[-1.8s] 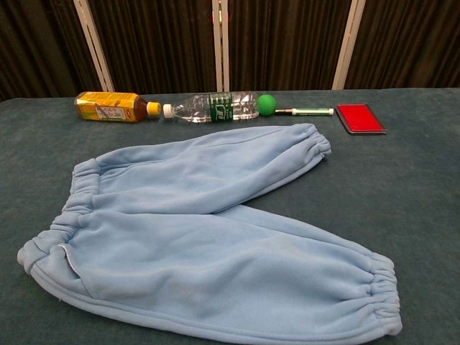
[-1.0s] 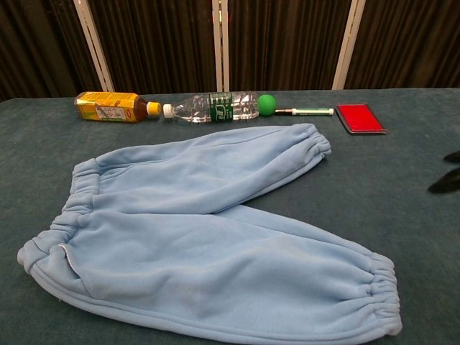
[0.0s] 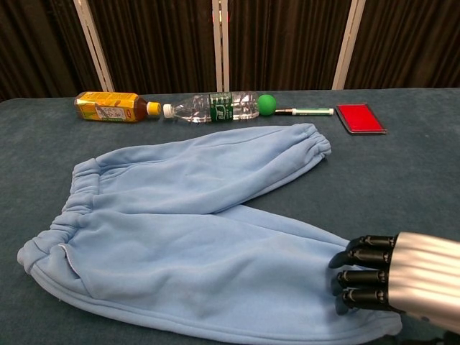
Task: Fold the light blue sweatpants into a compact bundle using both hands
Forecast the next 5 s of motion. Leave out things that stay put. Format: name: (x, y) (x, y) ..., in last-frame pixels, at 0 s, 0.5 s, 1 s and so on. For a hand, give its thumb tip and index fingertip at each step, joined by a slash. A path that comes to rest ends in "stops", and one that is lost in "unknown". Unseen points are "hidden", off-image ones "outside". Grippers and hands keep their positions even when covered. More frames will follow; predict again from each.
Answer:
light blue sweatpants: (208, 234) (208, 233) (208, 230) (207, 228) (206, 223) (201, 203) (201, 175) (194, 158) (193, 152) (188, 161) (188, 161)
left robot hand: outside outside (0, 208)/(6, 155) (25, 240)/(42, 204) (47, 259)/(71, 238) (59, 226)/(71, 211) (70, 173)/(75, 155) (68, 169)/(75, 147) (72, 155)/(78, 134) (71, 148)/(91, 111) (47, 129)/(71, 77)
right robot hand: (406, 343)/(340, 313) (370, 315)/(349, 305) (350, 278)/(329, 273) (356, 269)/(335, 270) (357, 249)/(337, 254) (337, 174)/(318, 180) (305, 109)/(292, 109) (292, 100)/(280, 97) (289, 92)/(280, 88) (282, 128)/(268, 68) (316, 98)/(290, 25)

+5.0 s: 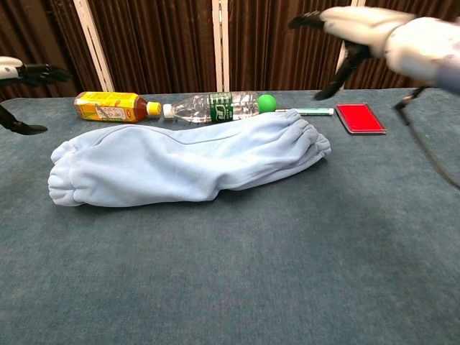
light blue sweatpants: (188, 161) (188, 161) (188, 161) (188, 161) (188, 161) (189, 161) (191, 161) (190, 161) (151, 167) (88, 185) (74, 194)
left robot hand: (47, 129)/(71, 77) (3, 167)/(52, 102) (25, 184)/(72, 128) (47, 198)/(91, 150) (59, 211)/(105, 155) (70, 201)/(114, 157) (78, 192)/(116, 160) (77, 187)/(109, 163) (30, 189)/(58, 164) outside outside

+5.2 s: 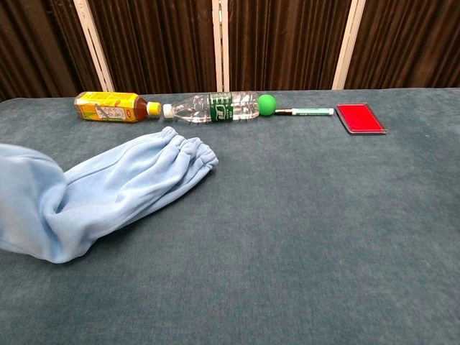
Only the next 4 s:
light blue sweatpants: (80, 194) (115, 175) (129, 170) (132, 170) (132, 170) (133, 171) stops
left robot hand: outside (69, 129)/(99, 108) (121, 123)/(154, 70) (133, 84)/(164, 25) (93, 111)/(121, 84) (108, 144)/(133, 130) (142, 157)/(162, 144) (117, 145)/(137, 117) (44, 97)/(65, 33)

